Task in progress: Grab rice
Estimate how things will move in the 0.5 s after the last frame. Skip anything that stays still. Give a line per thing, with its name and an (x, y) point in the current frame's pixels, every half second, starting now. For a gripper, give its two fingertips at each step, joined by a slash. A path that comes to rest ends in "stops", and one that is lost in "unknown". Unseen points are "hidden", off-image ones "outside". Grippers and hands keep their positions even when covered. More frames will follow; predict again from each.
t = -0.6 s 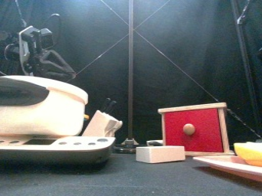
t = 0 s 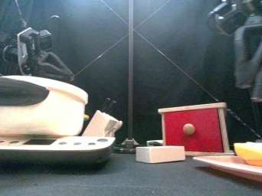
robot's right gripper: (234, 78)/(252, 95) (168, 92)/(172, 105)

